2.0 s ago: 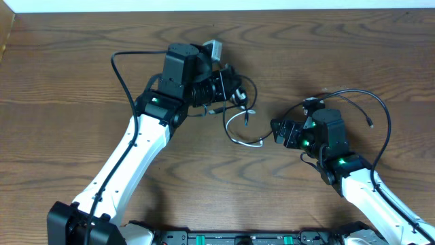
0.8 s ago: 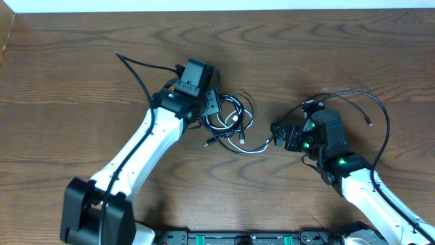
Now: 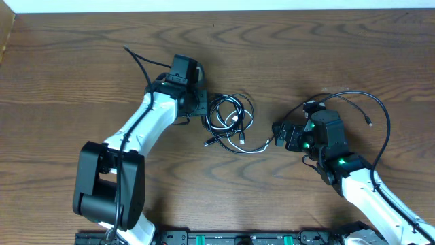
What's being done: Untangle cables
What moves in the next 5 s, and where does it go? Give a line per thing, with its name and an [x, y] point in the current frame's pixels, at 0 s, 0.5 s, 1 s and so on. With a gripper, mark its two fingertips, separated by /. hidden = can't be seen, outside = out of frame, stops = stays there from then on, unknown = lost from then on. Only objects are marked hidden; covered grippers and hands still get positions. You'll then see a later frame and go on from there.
black cable: [246, 120] [246, 120] [246, 120] [246, 121] [251, 123] [266, 125] [271, 127] stops
white cable: [237, 127] [237, 127] [237, 127] [236, 127] [239, 127] [253, 129] [260, 132] [262, 136] [259, 135] [262, 134] [262, 132]
robot's left gripper: [194, 107]/[208, 106] [196, 111]/[209, 112] [195, 118]/[207, 119] [201, 122]/[202, 122] [214, 116]/[215, 117] [246, 113]/[247, 114] [253, 121]/[254, 121] [257, 125]/[257, 126] [254, 122]/[255, 122] [263, 127]/[263, 128] [262, 123]/[262, 124]
robot's right gripper: [274, 125]/[299, 129] [274, 126]/[299, 129] [274, 126]/[299, 129] [274, 126]/[299, 130] [278, 124]/[295, 126] [288, 122]/[294, 122] [283, 125]/[289, 125] [299, 128]/[299, 128] [278, 125]/[286, 123] [310, 130]/[312, 131] [284, 125]/[289, 125]

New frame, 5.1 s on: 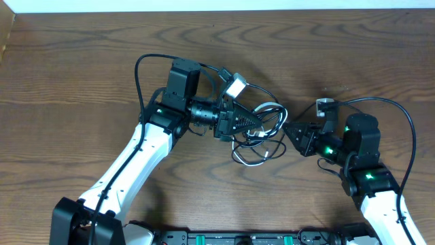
black cable: [272, 126] [273, 127] [273, 129] [270, 133] [283, 144] [281, 144] [285, 133] [279, 134] [280, 135] [280, 135] [273, 132]
white cable: [261, 131] [262, 133] [261, 137] [260, 136] [278, 147] [274, 144] [278, 124] [276, 124] [278, 124] [279, 125] [267, 121]
robot's left gripper: [262, 123]/[262, 124] [262, 126]/[262, 127] [262, 131]/[262, 132] [259, 115]/[259, 116] [236, 115]/[255, 125] [258, 132]/[276, 149] [258, 129]/[277, 147] [249, 118]/[269, 131] [258, 124]/[278, 134] [264, 127]/[285, 137] [249, 122]/[270, 127]
robot's right gripper: [283, 126]/[287, 125] [285, 122]/[288, 122] [282, 113]/[285, 113] [283, 140]/[283, 140] [284, 122]/[284, 122] [281, 118]/[281, 118] [282, 113]/[282, 113] [283, 110]/[283, 110] [284, 111]/[284, 111] stops

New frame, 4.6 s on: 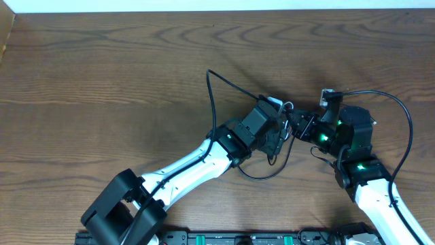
black cable: [280, 135] [271, 132] [268, 131] [268, 132] [268, 133] [268, 133] [268, 133] [268, 133] [270, 135] [273, 138] [273, 141]
white cable: [279, 125] [263, 120] [257, 118] [257, 118] [257, 118] [256, 119] [256, 119] [256, 119] [261, 123] [267, 130] [269, 134]
robot's left gripper: [264, 127]/[284, 136] [243, 121]/[261, 124] [238, 118]/[249, 118] [233, 116]/[251, 115] [233, 118]/[245, 117] [235, 119]/[241, 118] [237, 119]/[243, 119] [237, 119]/[242, 119] [237, 119]/[242, 119] [252, 128]/[258, 129] [258, 137]/[263, 138]
robot's right gripper: [287, 112]/[287, 112] [286, 112]/[286, 112] [290, 129]/[294, 132] [272, 119]/[276, 123] [272, 121]/[274, 124] [271, 122]/[271, 122] [285, 120]/[292, 121] [268, 121]/[274, 125] [269, 117]/[269, 117] [289, 124]/[289, 124] [292, 144]/[295, 146]

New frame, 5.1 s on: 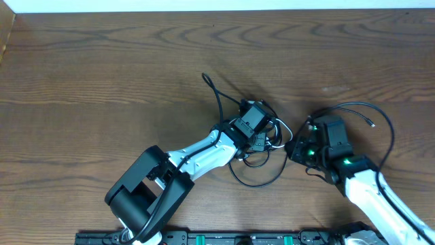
black cable: [273, 142] [272, 142] [271, 142] [271, 142] [270, 142] [270, 143] [271, 143] [273, 142] [275, 138] [277, 135] [277, 132]
white cable: [269, 135] [266, 134] [266, 134] [263, 134] [259, 135] [259, 136] [260, 137] [262, 137] [264, 135] [266, 133] [269, 130]
robot's left gripper: [253, 136]/[257, 136] [250, 133]/[251, 133] [250, 133]/[251, 133] [250, 133]/[251, 133] [243, 135]/[244, 135] [243, 135]/[245, 135] [265, 137]/[266, 137] [266, 139]/[267, 139] [281, 147]/[282, 148] [296, 168]/[297, 169] [275, 155]/[276, 155]
robot's right gripper: [286, 146]/[291, 148] [271, 146]/[277, 149] [274, 138]/[280, 142] [273, 131]/[280, 135] [266, 132]/[272, 136] [267, 137]/[270, 139] [275, 138]/[275, 138] [286, 138]/[286, 138] [293, 137]/[293, 137] stops

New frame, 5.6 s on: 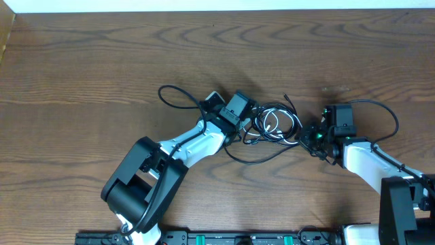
black cable: [275, 131] [274, 132] [271, 132] [269, 132] [268, 132] [266, 132] [264, 132] [262, 130] [265, 134] [265, 139] [262, 143]
white cable: [273, 125] [271, 126] [267, 125] [266, 125] [264, 126] [260, 123] [259, 122] [257, 119] [263, 127] [263, 134] [260, 141]
robot's left gripper: [234, 120]/[235, 119] [236, 112]/[237, 112] [236, 114]/[237, 113] [235, 116]/[236, 115] [233, 119]/[234, 119] [224, 120]/[225, 119] [224, 120]/[225, 119] [224, 120]/[225, 120] stops
robot's right gripper: [299, 138]/[299, 138] [282, 134]/[292, 136] [272, 142]/[284, 139] [280, 142]/[280, 142] [270, 126]/[270, 126] [265, 154]/[277, 151] [265, 149]/[274, 146] [264, 142]/[276, 139] [269, 142]/[269, 142] [267, 122]/[267, 122] [273, 114]/[273, 114]

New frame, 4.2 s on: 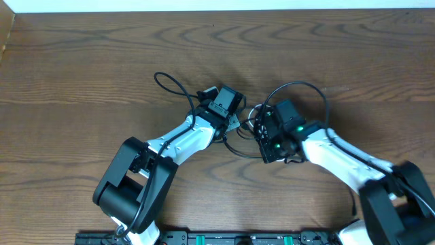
black cable: [266, 136] [263, 140] [260, 144] [257, 144] [258, 144] [258, 144] [258, 144] [257, 145] [257, 146] [255, 147] [252, 149]
white cable: [265, 130] [262, 137] [258, 142] [255, 142] [258, 143] [258, 143] [258, 143] [258, 143] [257, 146] [255, 149] [250, 151]
robot's left gripper: [223, 121]/[225, 121] [223, 123]/[224, 122] [221, 123]/[222, 123] [203, 122]/[204, 121] stops
robot's right gripper: [263, 150]/[263, 150] [262, 137]/[262, 137] [261, 141]/[269, 137] [254, 164]/[262, 160] [258, 160]/[258, 160] [256, 151]/[263, 149] [253, 160]/[258, 159] [261, 164]/[265, 163] [253, 172]/[259, 170] [250, 166]/[250, 166] [250, 144]/[250, 144]

